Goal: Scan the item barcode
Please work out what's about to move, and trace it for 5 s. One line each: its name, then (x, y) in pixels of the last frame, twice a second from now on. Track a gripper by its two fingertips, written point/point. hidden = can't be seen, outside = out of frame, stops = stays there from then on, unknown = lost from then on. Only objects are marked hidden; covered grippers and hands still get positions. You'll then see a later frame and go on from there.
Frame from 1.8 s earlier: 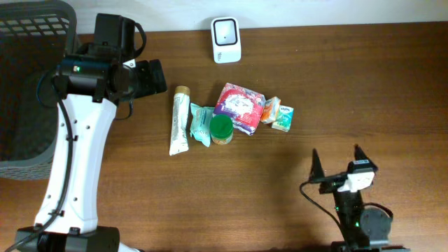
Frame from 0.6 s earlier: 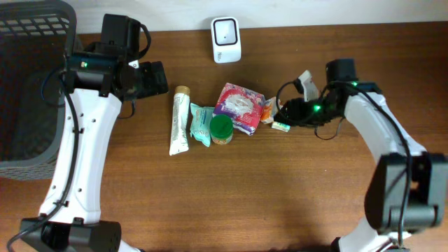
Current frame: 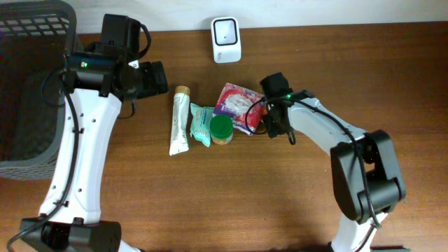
green tissue pack: hidden hidden (297, 116) (299, 117) (306, 121) (310, 123) (313, 126) (321, 128) (327, 128) (324, 127) (322, 126)
right gripper: (269, 133)/(283, 130) (276, 127)/(290, 124) (281, 122)/(295, 119) (287, 122)/(299, 119) (304, 122)/(306, 117) (307, 120)/(314, 116) (302, 117)/(322, 115) (313, 120)/(326, 117) (328, 123)/(323, 117) (327, 124)/(322, 118) (326, 127)/(324, 122)

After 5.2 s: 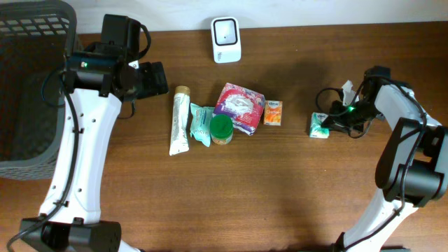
green tissue pack: (320, 125) (282, 124) (277, 62) (233, 35) (258, 24) (407, 71) hidden hidden (445, 113) stops
orange tissue pack: (273, 113) (273, 113) (273, 113) (273, 113) (273, 113) (273, 113) (273, 113) (273, 113) (273, 113) (288, 106) (263, 111)
right gripper: (323, 127)/(323, 122) (286, 124)/(286, 119) (277, 67)/(273, 57) (232, 42)/(230, 35) (258, 34)/(256, 25) (410, 71)/(407, 65) (390, 83)/(377, 65) (335, 95)/(321, 79) (287, 111)/(282, 103) (291, 106)/(290, 102) (265, 110)/(263, 106)

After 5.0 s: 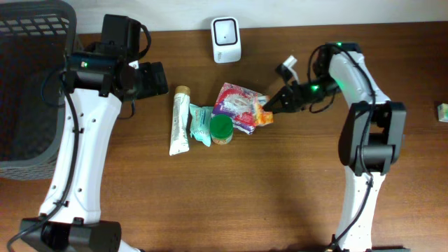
orange tissue pack: (263, 111) (253, 98) (264, 85) (235, 36) (307, 55) (405, 90) (435, 105) stops
right gripper: (265, 110)/(263, 106) (255, 99)/(255, 95) (267, 85)/(266, 81) (236, 40)/(233, 35) (309, 57)/(306, 51) (407, 89)/(405, 84) (439, 107)/(429, 92) (345, 91)/(323, 80) (291, 91)/(264, 84) (276, 107)/(249, 99) (269, 107)/(257, 102)

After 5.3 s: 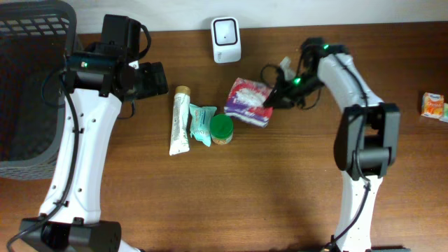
red and purple packet: (250, 102) (263, 105) (276, 108) (286, 111) (292, 112) (293, 113) (289, 97) (304, 107) (310, 112) (313, 116) (314, 115)
right gripper: (265, 106)/(265, 102) (266, 104)/(266, 100) (266, 101)/(268, 98) (271, 99)/(274, 96) (283, 96)/(287, 94) (274, 111)/(280, 108) (282, 90)/(287, 88) (320, 101)/(315, 94) (326, 108)/(320, 102) (323, 112)/(318, 107) (315, 111)/(313, 107)

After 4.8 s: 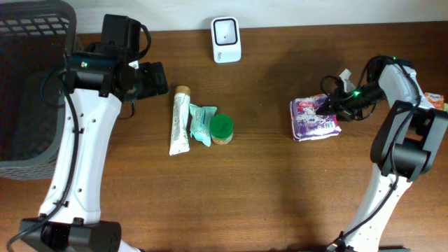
red and purple packet: (314, 118) (315, 112) (303, 109) (281, 109) (290, 104) (300, 98) (308, 98) (316, 100) (318, 101) (311, 105) (286, 99)
right gripper: (321, 114)/(317, 111) (306, 106)/(308, 103) (309, 96)/(301, 94) (331, 86)/(299, 85) (325, 88)/(306, 85) (318, 89)/(312, 85) (317, 84)/(302, 78) (316, 78)/(287, 70) (294, 106)/(300, 103) (294, 110)/(298, 106) (287, 97)/(286, 92)

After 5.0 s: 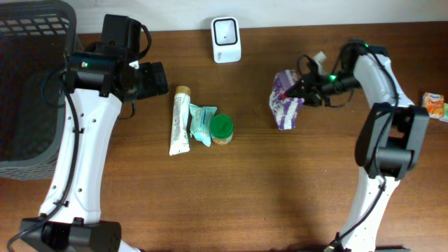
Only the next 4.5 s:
red and purple packet: (286, 99) (286, 93) (285, 87) (278, 80) (244, 65) (237, 62) (294, 76) (326, 104) (281, 105) (281, 105)
right gripper: (287, 97)/(286, 92) (289, 90)/(288, 86) (292, 83)/(290, 79) (287, 75)/(285, 71) (253, 60)/(251, 56) (246, 57)/(244, 52) (286, 69)/(290, 66) (314, 97)/(319, 94) (287, 80)/(255, 73) (293, 106)/(283, 100)

